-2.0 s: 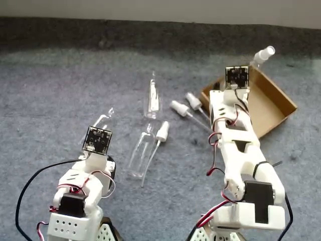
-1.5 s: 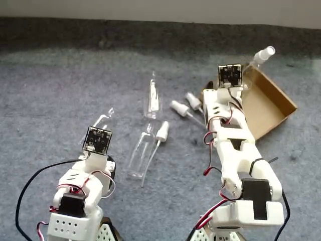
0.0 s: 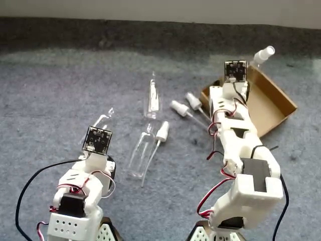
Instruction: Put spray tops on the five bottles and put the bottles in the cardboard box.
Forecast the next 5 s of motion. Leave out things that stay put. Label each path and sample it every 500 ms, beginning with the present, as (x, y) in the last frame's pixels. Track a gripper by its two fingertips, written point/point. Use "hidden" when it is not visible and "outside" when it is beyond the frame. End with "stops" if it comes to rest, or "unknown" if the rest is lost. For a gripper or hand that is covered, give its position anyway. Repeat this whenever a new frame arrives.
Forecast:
left gripper: (104, 153)/(107, 154) (104, 153)/(107, 154) (104, 153)/(107, 154) (104, 153)/(107, 154) (99, 152)/(102, 153) (96, 151)/(99, 152) (95, 151)/(98, 152) (95, 151)/(98, 152) (95, 151)/(98, 152) (95, 151)/(98, 152) (92, 151)/(95, 152)
right gripper: (218, 80)/(238, 80) (217, 81)/(248, 82) (220, 81)/(256, 83) (226, 75)/(266, 77) (215, 82)/(251, 82) (200, 107)/(215, 106) (191, 122)/(196, 120) (185, 123)/(202, 120) (179, 122)/(214, 115) (169, 127)/(202, 119) (141, 135)/(169, 128)

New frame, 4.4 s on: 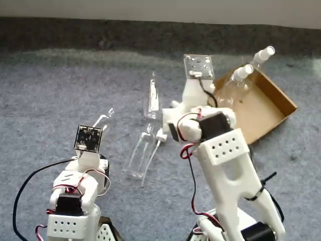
clear plastic bottle: (141, 152) (141, 152) (141, 152) (143, 151) (144, 140) (153, 118) (160, 113) hidden hidden hidden (208, 171)
left gripper: (95, 151)/(98, 152) (95, 151)/(98, 152) (77, 150)/(80, 150) (77, 150)/(80, 150) (77, 150)/(80, 150) (77, 150)/(80, 150) (77, 150)/(80, 150) (77, 147)/(80, 147) (76, 145)/(79, 145) (78, 144)/(81, 144) (80, 144)/(83, 144)
right gripper: (175, 126)/(210, 118) (142, 134)/(171, 126) (134, 141)/(160, 137) (136, 139)/(158, 137) (136, 127)/(157, 127) (141, 105)/(164, 104) (147, 99)/(176, 96) (166, 124)/(192, 118) (184, 148)/(207, 140) (189, 159)/(211, 148) (191, 164)/(211, 151)

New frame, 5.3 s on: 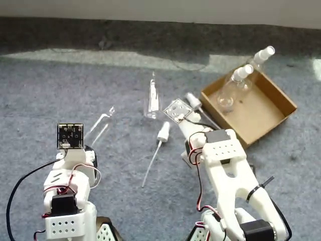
clear plastic bottle: (208, 171) (208, 171) (209, 176) (211, 182) (211, 182) (212, 182) (216, 174) hidden hidden hidden (243, 185)
right gripper: (191, 164)/(211, 151) (191, 164)/(211, 151) (194, 171)/(214, 158) (197, 178)/(217, 166) (197, 178)/(217, 166) (198, 177)/(218, 165) (197, 157)/(219, 145) (197, 144)/(221, 135) (202, 146)/(227, 138) (212, 156)/(238, 147) (220, 166)/(248, 157)

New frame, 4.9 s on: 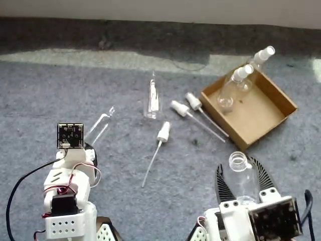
clear plastic bottle: (243, 183) (243, 192) (242, 170) (227, 150) (202, 148) (199, 138) (198, 132) (198, 137) (199, 142) (199, 142) (203, 141)
left gripper: (80, 142)/(83, 142) (80, 142)/(83, 142) (80, 142)/(83, 142) (80, 142)/(83, 142) (80, 142)/(83, 142) (80, 142)/(83, 142) (80, 142)/(83, 142) (78, 142)/(81, 142) (73, 144)/(76, 144) (75, 144)/(79, 145) (103, 137)/(107, 139)
right gripper: (220, 164)/(247, 155) (222, 173)/(249, 164) (223, 153)/(250, 148) (209, 136)/(234, 133) (186, 136)/(207, 131) (185, 125)/(207, 122) (184, 117)/(207, 114) (183, 124)/(205, 120) (184, 130)/(205, 128) (184, 130)/(205, 128) (188, 129)/(209, 127)

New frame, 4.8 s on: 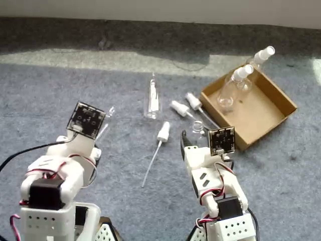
clear plastic bottle: (199, 142) (208, 141) stops
white spray top with tube: (157, 149) (157, 149) (157, 149) (157, 149) (157, 148) (157, 148) (155, 147) (151, 146) (147, 145) (143, 145) (116, 135)
left gripper: (86, 137)/(90, 138) (129, 138)/(134, 141) (144, 135)/(154, 141) (154, 134)/(167, 141) (156, 135)/(168, 141) (158, 135)/(168, 141) (158, 135)/(166, 139) (153, 133)/(161, 138) (147, 132)/(157, 137) (141, 130)/(152, 136) (112, 124)/(125, 127)
right gripper: (184, 130)/(205, 128) (194, 128)/(216, 127) stops

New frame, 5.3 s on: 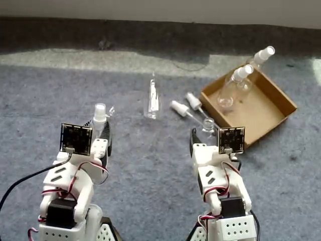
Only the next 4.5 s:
clear plastic bottle: (208, 141) (208, 141) (208, 141) (208, 141) (208, 141) (208, 141) (208, 141) (208, 141) (203, 141) (189, 145)
white spray top with tube: (98, 129) (104, 139) (110, 143) (115, 144) (115, 144) (115, 144) (115, 144) (115, 144) (116, 144) (124, 160)
left gripper: (92, 119)/(107, 121) (99, 132)/(112, 133) (106, 136)/(118, 138) (111, 137)/(123, 139) (111, 137)/(123, 139) (111, 137)/(123, 139) (111, 137)/(123, 139) (111, 137)/(123, 139) (112, 137)/(124, 140) (121, 153)/(132, 157)
right gripper: (194, 128)/(216, 127) (194, 128)/(216, 127) (194, 128)/(216, 127) (194, 128)/(216, 127) (194, 128)/(216, 127) (194, 128)/(216, 127) (194, 128)/(216, 127) (194, 128)/(216, 127) (188, 129)/(210, 127) (174, 134)/(194, 129)

